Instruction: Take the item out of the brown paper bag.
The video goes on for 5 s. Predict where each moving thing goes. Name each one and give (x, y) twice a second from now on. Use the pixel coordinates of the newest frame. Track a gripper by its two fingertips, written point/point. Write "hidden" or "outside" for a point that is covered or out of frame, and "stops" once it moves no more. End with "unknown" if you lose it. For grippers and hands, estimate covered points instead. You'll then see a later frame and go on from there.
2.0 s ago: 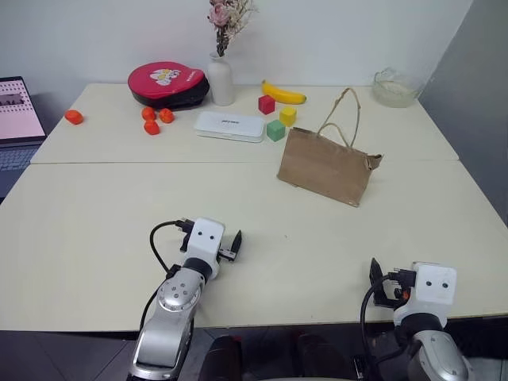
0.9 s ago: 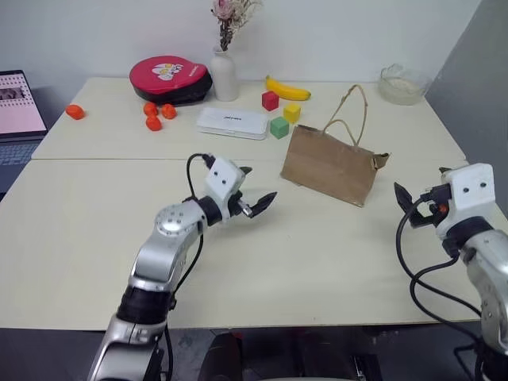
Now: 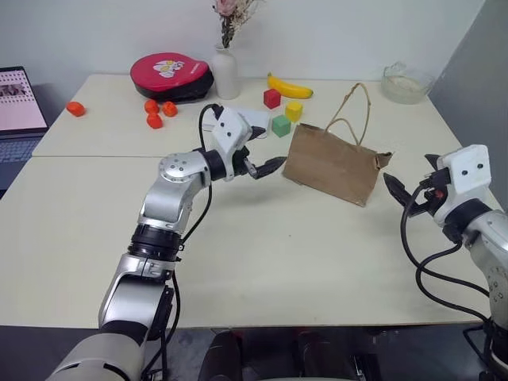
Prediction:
left gripper: (266, 130)/(287, 158) (268, 129)/(286, 161) (256, 127)/(277, 156) (251, 125)/(273, 154) (254, 124)/(275, 153) (255, 122)/(277, 152) (256, 120)/(278, 150) (253, 122)/(275, 152) (256, 118)/(278, 149) (260, 115)/(282, 145) (261, 115)/(283, 145)
right gripper: (383, 172)/(425, 155) (360, 154)/(388, 125) (341, 141)/(367, 116) (353, 135)/(379, 109) (365, 138)/(394, 112) (357, 149)/(388, 127) (345, 135)/(375, 114) (355, 154)/(384, 129) (357, 148)/(387, 130) (346, 130)/(374, 113) (340, 110)/(358, 99)

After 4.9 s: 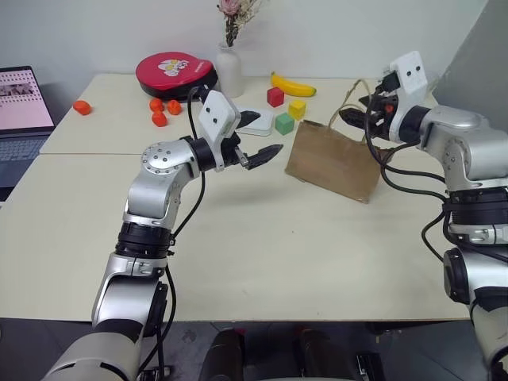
brown paper bag: (332, 162) (335, 159) (313, 150) (292, 141) (262, 146) (267, 150) (268, 153) (267, 156) (268, 162) (290, 195) (286, 174)
left gripper: (261, 115)/(283, 145) (261, 115)/(283, 145) (233, 107)/(259, 136) (206, 99)/(234, 126) (189, 101)/(221, 127) (186, 102)/(219, 127) (192, 98)/(223, 124) (192, 98)/(224, 124) (202, 100)/(230, 123) (218, 91)/(244, 112) (202, 80)/(229, 101)
right gripper: (338, 112)/(359, 99) (349, 102)/(353, 98) (317, 85)/(321, 81) (284, 68)/(288, 65) (259, 70)/(263, 67) (255, 92)/(259, 90) (259, 96)/(264, 91) (268, 111)/(278, 96) (279, 129)/(303, 104) (294, 121)/(322, 99) (276, 90)/(308, 69)

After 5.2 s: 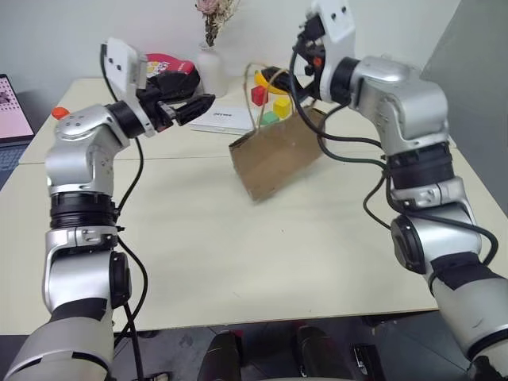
brown paper bag: (277, 152) (242, 161) (263, 154) (256, 153) (252, 155) (252, 155) (253, 156) (258, 160) (263, 164) (266, 177) (270, 189)
left gripper: (187, 75)/(215, 96) (167, 74)/(198, 95) (162, 73)/(196, 94) (165, 75)/(198, 96) (170, 77)/(202, 98) (177, 79)/(208, 99) (184, 87)/(213, 108) (210, 106)/(227, 132) (235, 125)/(240, 156) (252, 157)/(252, 191) (271, 191)/(267, 229)
right gripper: (261, 71)/(294, 49) (249, 75)/(280, 64) (248, 70)/(279, 60) (248, 89)/(279, 77) (251, 116)/(281, 99) (256, 123)/(283, 100) (276, 133)/(304, 106) (317, 142)/(354, 121) (359, 151)/(404, 135) (359, 173)/(401, 155) (340, 210)/(373, 186)

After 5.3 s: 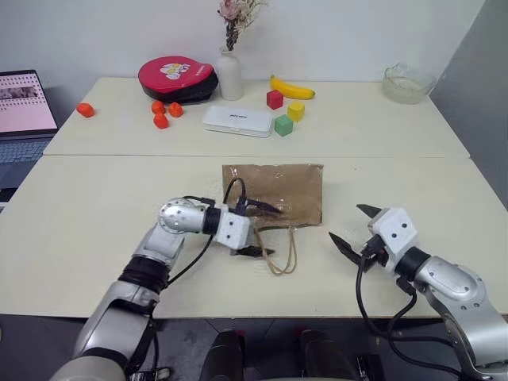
brown paper bag: (272, 197) (273, 196) (275, 196) (273, 186) (274, 181) (279, 180) (282, 178) (280, 177) (279, 175) (281, 174) (283, 174)
yellow mango: hidden hidden hidden hidden (271, 184) (276, 183) (278, 181) (276, 181) (274, 181) (275, 175) (281, 173)
left gripper: (282, 212)/(275, 252) (292, 214)/(289, 225) (290, 211)/(288, 215) (282, 166)/(281, 171) (276, 128)/(275, 132) (279, 108)/(278, 113) (286, 100)/(284, 105) (289, 99)/(287, 104) (292, 99)/(291, 104) (297, 101)/(296, 105) (298, 99)/(297, 104)
right gripper: (329, 232)/(356, 205) (318, 280)/(333, 244) (279, 281)/(287, 245) (267, 263)/(269, 254) (269, 256)/(269, 253) (276, 262)/(281, 248) (283, 249)/(294, 225) (270, 207)/(275, 197) (264, 178)/(267, 175) (269, 175)/(275, 171) (284, 188)/(306, 158)

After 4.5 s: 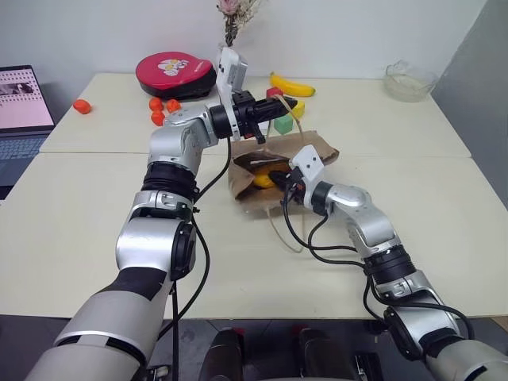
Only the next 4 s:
brown paper bag: (281, 174) (283, 174) (285, 174) (287, 172) (285, 164) (284, 164) (278, 157) (272, 150) (270, 148)
yellow mango: (275, 175) (281, 173) (283, 175) (285, 174) (325, 187) (392, 206) (390, 205) stops
left gripper: (297, 101)/(296, 105) (298, 99)/(297, 104) (300, 100)/(298, 105) (298, 98)/(296, 102) (294, 98)/(292, 102) (296, 102)/(294, 106) (273, 98)/(280, 105) (250, 95)/(266, 104) (235, 88)/(260, 102)
right gripper: (269, 175)/(275, 171) (284, 188)/(306, 158) (277, 188)/(299, 163) (278, 186)/(298, 163) (315, 201)/(329, 171) (382, 214)/(402, 196) (369, 212)/(402, 196) (355, 210)/(402, 197) (349, 210)/(402, 198)

